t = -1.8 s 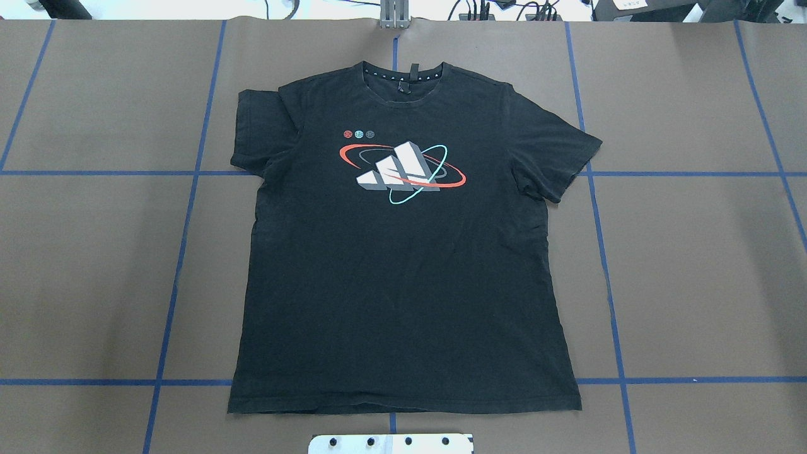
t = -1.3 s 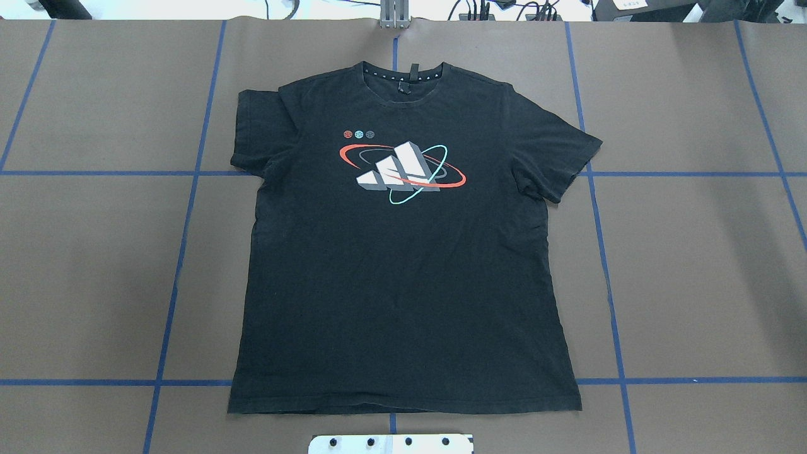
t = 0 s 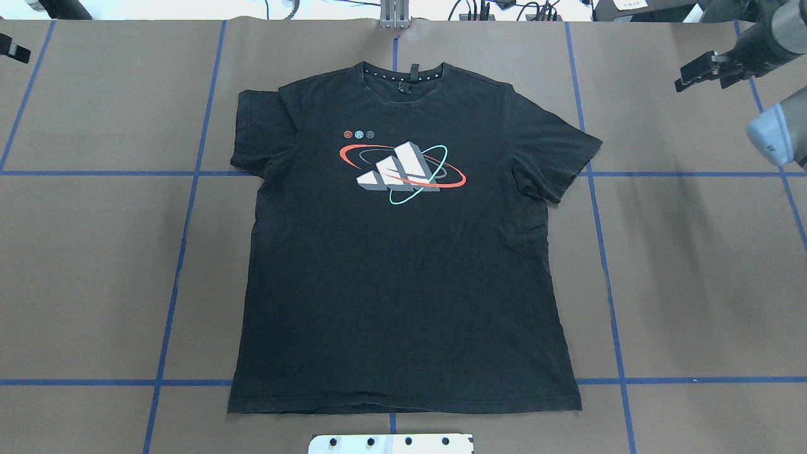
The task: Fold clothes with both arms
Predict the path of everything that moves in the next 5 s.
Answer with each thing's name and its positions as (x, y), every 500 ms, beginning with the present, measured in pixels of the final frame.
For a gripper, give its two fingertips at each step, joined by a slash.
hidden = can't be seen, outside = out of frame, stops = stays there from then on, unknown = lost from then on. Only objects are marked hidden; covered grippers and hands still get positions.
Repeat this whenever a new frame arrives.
robot's left gripper: (3, 51)/(42, 60) (70, 68)/(106, 73) (106, 74)/(143, 76) (114, 77)/(150, 78) stops
robot's right gripper: (662, 87)/(704, 83) (599, 102)/(639, 96) (579, 131)/(617, 125) (574, 145)/(610, 140) (571, 146)/(606, 140) (574, 150)/(607, 144) (576, 149)/(602, 145) (579, 147)/(594, 145) (588, 142)/(589, 142) (578, 123)/(579, 123) (506, 125)/(507, 125)

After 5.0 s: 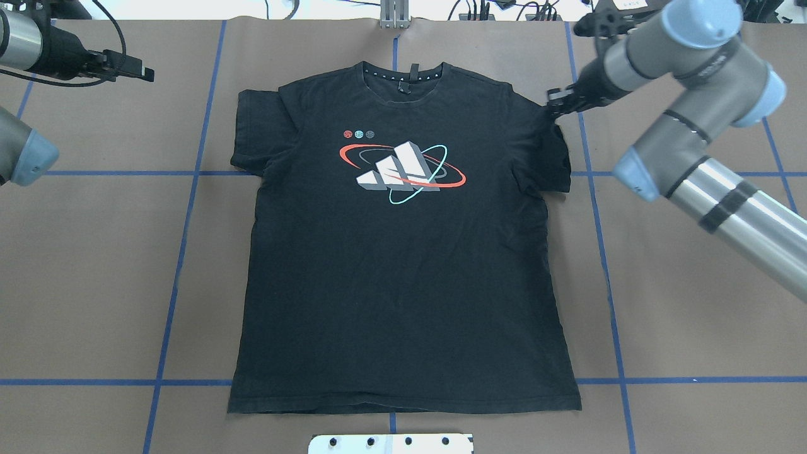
robot's left gripper: (117, 76)/(152, 77) (116, 76)/(151, 77) (116, 76)/(151, 77) (116, 76)/(151, 77) (123, 72)/(159, 71) (151, 69)/(187, 65) (198, 75)/(235, 70) (220, 77)/(255, 74) (222, 86)/(253, 83) (235, 98)/(259, 96) (238, 99)/(257, 98)
robot's right gripper: (512, 124)/(512, 124) (465, 117)/(466, 117) (461, 105)/(462, 105) (454, 100)/(455, 100) (438, 94)/(465, 95) (448, 84)/(493, 89) (479, 89)/(524, 95) stops

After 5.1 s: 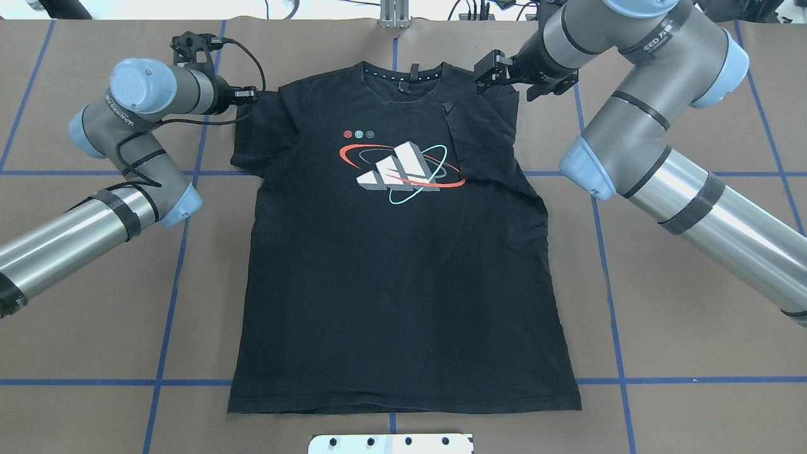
robot's left gripper: (238, 100)/(256, 99) (239, 101)/(255, 100) (247, 100)/(249, 100) (254, 93)/(254, 93) (266, 99)/(266, 99) (299, 115)/(299, 114) (338, 98)/(338, 98) (353, 98)/(354, 98) (358, 102)/(358, 101) (342, 99)/(372, 85) (338, 95)/(375, 76)

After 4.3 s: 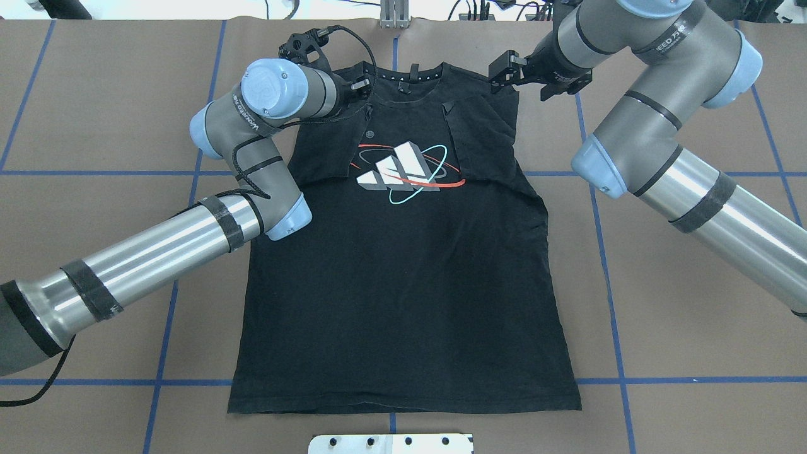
robot's left gripper: (351, 102)/(363, 96) (341, 94)/(377, 76) (326, 103)/(362, 84) (286, 133)/(323, 115) (228, 162)/(267, 146) (176, 198)/(216, 185) (143, 224)/(179, 214) (133, 241)/(165, 233) (139, 244)/(171, 234) (140, 243)/(172, 233) (145, 239)/(177, 229)
robot's right gripper: (494, 90)/(540, 97) (495, 90)/(540, 96) (494, 90)/(539, 97) (501, 105)/(545, 113) (527, 135)/(574, 146) (569, 174)/(617, 185) (603, 224)/(653, 234) (613, 274)/(662, 282) (623, 327)/(669, 329) (594, 366)/(641, 363) (574, 372)/(620, 368)

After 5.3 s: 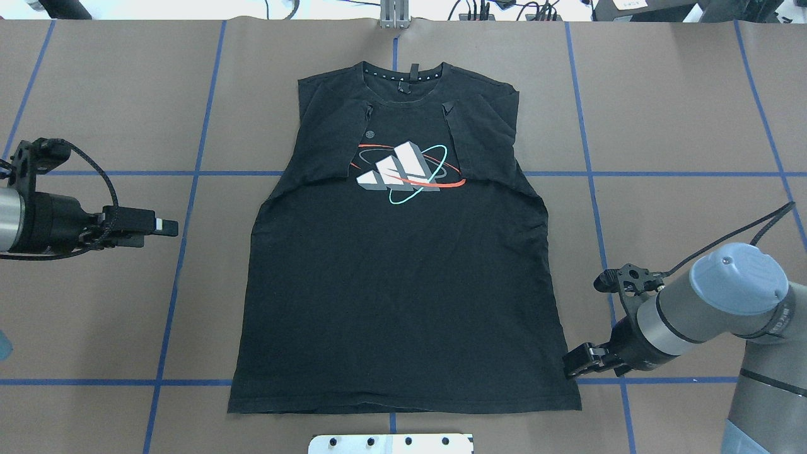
robot's right gripper: (569, 375)/(614, 371) (557, 389)/(603, 384) (557, 397)/(597, 392) (557, 403)/(592, 399) (557, 405)/(589, 402) (562, 405)/(583, 404) (568, 405)/(579, 404) stops

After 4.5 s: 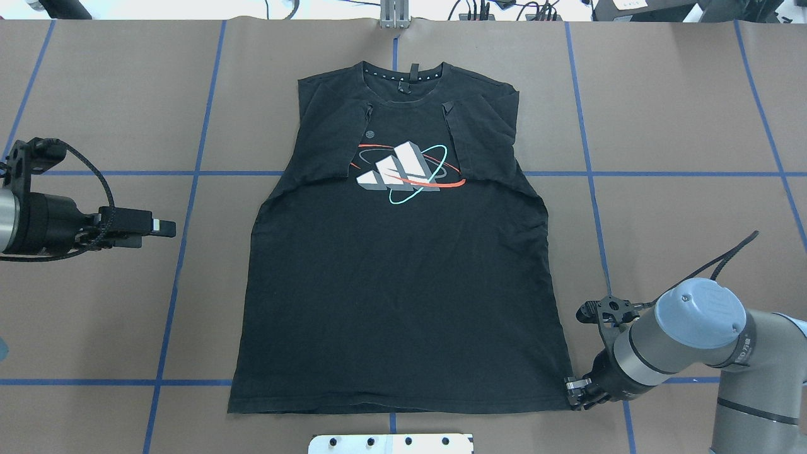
robot's left gripper: (143, 239)/(175, 229) (144, 239)/(176, 228) (143, 239)/(175, 229) (144, 238)/(176, 228) (145, 237)/(177, 227) (147, 240)/(178, 230) (171, 275)/(203, 260) (216, 327)/(250, 307) (233, 359)/(268, 339) (234, 377)/(272, 358) (231, 387)/(269, 369)
robot's right gripper: (572, 405)/(583, 404) (572, 405)/(584, 404) (573, 405)/(583, 405) (578, 401)/(578, 401) (573, 391)/(573, 391) (567, 384)/(568, 384) (561, 373)/(562, 373) (558, 359)/(558, 359) (561, 347)/(561, 348) stops

